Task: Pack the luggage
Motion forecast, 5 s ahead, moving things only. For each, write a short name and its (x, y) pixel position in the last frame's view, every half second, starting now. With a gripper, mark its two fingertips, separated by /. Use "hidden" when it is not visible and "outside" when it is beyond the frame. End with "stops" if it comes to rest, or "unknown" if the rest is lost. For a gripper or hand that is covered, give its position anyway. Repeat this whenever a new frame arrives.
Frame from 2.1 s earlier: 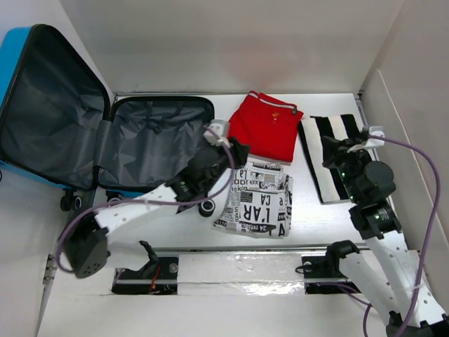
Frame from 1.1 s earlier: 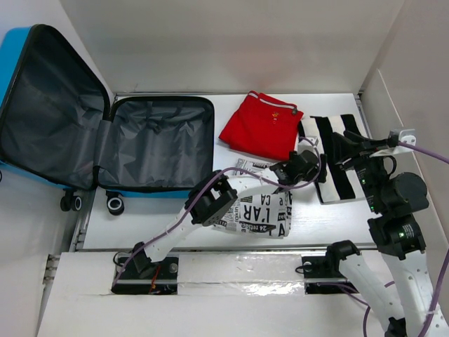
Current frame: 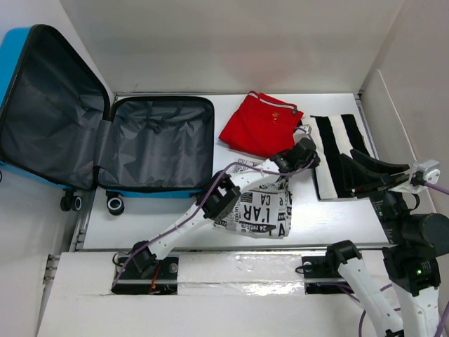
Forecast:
black and white striped garment: (337, 157) (336, 159) (293, 128) (212, 115) (185, 133) (164, 152) stops
red folded garment: (263, 127) (263, 127) (263, 127) (263, 127) (263, 127) (263, 127) (263, 127) (263, 127) (263, 127) (264, 124) (265, 118)
robot's left gripper: (317, 160)/(319, 160) (315, 161)/(316, 161) (305, 99)/(307, 99) (198, 88)/(200, 87) (136, 134)/(137, 132) (122, 140)/(136, 124) (182, 106)/(185, 105) (254, 150)/(264, 150) (247, 156)/(267, 149) (253, 149)/(270, 137) (251, 138)/(255, 136)
robot's right gripper: (342, 151)/(352, 147) (340, 149)/(348, 145) (340, 148)/(349, 146) (333, 152)/(342, 150) (312, 155)/(320, 153) (299, 158)/(299, 158) (286, 153)/(302, 154) (300, 153)/(306, 154) (295, 152)/(305, 153) (296, 145)/(310, 144) (297, 148)/(311, 147)

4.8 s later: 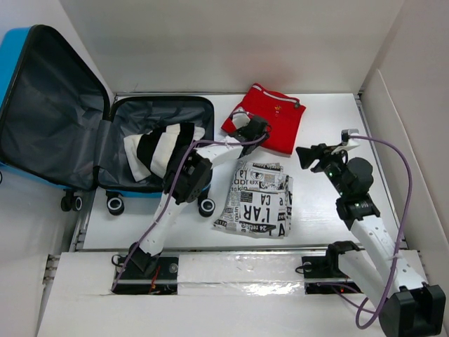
red folded garment: (266, 119) (264, 116) (226, 122) (184, 131) (168, 142) (165, 145) stops
newspaper-print garment: (257, 199) (257, 199) (257, 199) (257, 199) (257, 199) (257, 199) (258, 197) (263, 190) (267, 184) (273, 178) (275, 177)
robot's left gripper: (253, 142)/(263, 135) (248, 134)/(251, 133) (220, 103)/(223, 103) (142, 141)/(145, 140) (127, 148)/(129, 146) (116, 141)/(132, 127) (224, 107)/(225, 107) (251, 184)/(258, 187) (242, 190)/(257, 193) (239, 192)/(256, 192) (239, 201)/(259, 197)
robot's right gripper: (297, 147)/(311, 145) (297, 149)/(311, 148) (298, 149)/(312, 148) (300, 149)/(314, 148) (297, 151)/(311, 150) (298, 153)/(298, 153) (273, 166)/(289, 164) (272, 173)/(285, 172) (286, 161)/(287, 161) (300, 153)/(309, 161) (313, 138)/(328, 145)

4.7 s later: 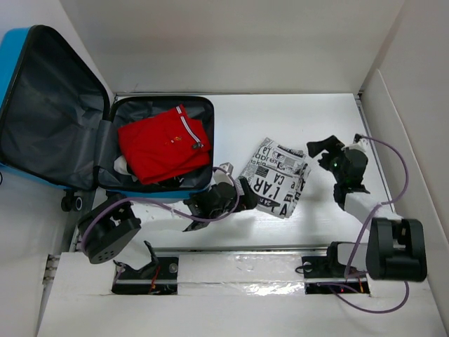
newspaper-print garment: (274, 178) (277, 176) (279, 172) (244, 150) (202, 126) (161, 137) (157, 141) stops
blue suitcase with fish print: (104, 125) (104, 125) (104, 125) (104, 125) (104, 125) (104, 125) (104, 125) (104, 125) (104, 125) (121, 125) (138, 126)
robot's left gripper: (239, 200)/(259, 197) (246, 192)/(266, 188) (246, 180)/(256, 179) (248, 161)/(251, 161) (174, 109)/(177, 108) (123, 141)/(125, 139) (94, 139)/(103, 129) (58, 181)/(65, 163) (45, 189)/(57, 168) (38, 170)/(39, 167) (117, 160)/(123, 158)
robot's right gripper: (309, 143)/(322, 153) (307, 142)/(322, 148) (299, 147)/(314, 148) (296, 148)/(311, 149) (299, 147)/(314, 148) (297, 149)/(312, 149) (299, 152)/(299, 152) (288, 154)/(296, 153) (276, 156)/(290, 151) (275, 155)/(289, 151) (272, 157)/(286, 155)

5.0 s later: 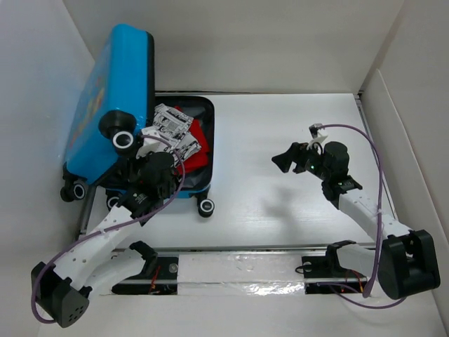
blue suitcase with fish print: (138, 126) (145, 140) (152, 145) (152, 145) (154, 145) (169, 147) (175, 147) (175, 147) (175, 147) (211, 153) (229, 157)
robot's left gripper: (119, 159)/(130, 156) (203, 166)/(217, 182) (157, 99)/(163, 99) (89, 110)/(91, 108) (86, 124)/(88, 123) (116, 120)/(117, 119) (171, 134)/(172, 133) (115, 113)/(119, 107) (109, 154)/(112, 151) (152, 159)/(154, 156) (176, 174)/(178, 172)
robot's right gripper: (272, 157)/(286, 155) (276, 155)/(290, 153) (279, 155)/(279, 155) (269, 156)/(269, 156) (269, 157)/(269, 157) (290, 147)/(292, 147) (293, 151)/(298, 151) (279, 152)/(282, 151) (277, 149)/(281, 149) (285, 150)/(291, 150) (286, 130)/(293, 131)

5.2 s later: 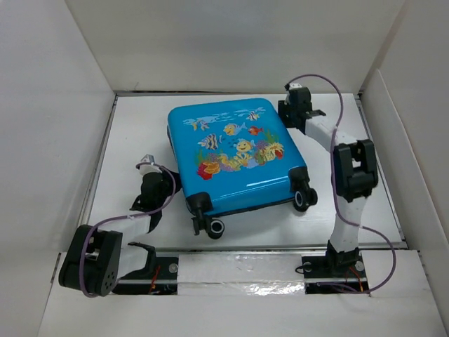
blue suitcase with fish print: (236, 159) (233, 153) (234, 153) (234, 153) (230, 150) (224, 144) (218, 139) (221, 138) (226, 138) stops
robot's left gripper: (183, 177)/(185, 175) (205, 207)/(209, 205) (183, 188)/(194, 184) (164, 118)/(175, 110) (156, 114)/(165, 105) (158, 153)/(161, 149) (179, 188)/(183, 185) (191, 191)/(196, 189) (210, 199)/(213, 199) (212, 197)/(216, 198) (214, 199)/(217, 199)
robot's right gripper: (275, 123)/(282, 123) (237, 85)/(254, 85) (258, 45)/(261, 44) (301, 151)/(301, 151) (299, 167)/(299, 167) (282, 129)/(282, 129) (245, 84)/(263, 82) (257, 102)/(258, 101) (269, 199)/(274, 195) (257, 196)/(264, 190) (252, 190)/(254, 188)

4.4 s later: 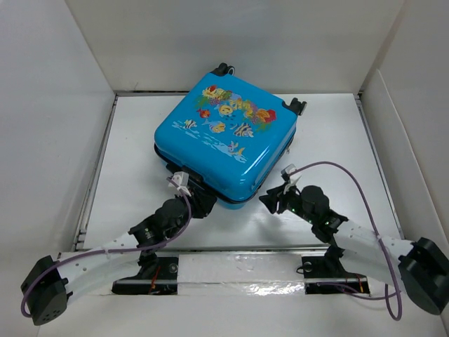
blue suitcase with fish print: (226, 138) (227, 137) (227, 137) (234, 137) (241, 137) (241, 137) (241, 137) (242, 137) (247, 137) (261, 138) (253, 136)
robot's left gripper: (212, 197)/(215, 197) (214, 199)/(217, 199) (218, 195)/(222, 196) (244, 196)/(251, 198) (166, 148)/(176, 141) (164, 152)/(168, 148) (166, 150)/(168, 149) (168, 158)/(175, 154) (171, 157)/(174, 156) (194, 173)/(198, 171) (206, 200)/(209, 198)
robot's right gripper: (259, 196)/(267, 190) (252, 191)/(257, 187) (251, 199)/(251, 199) (248, 207)/(248, 207) (250, 207)/(250, 207) (250, 208)/(250, 208) (251, 208)/(251, 208) (255, 205)/(255, 205) (255, 204)/(255, 204) (226, 198)/(226, 198) (236, 204)/(236, 204)

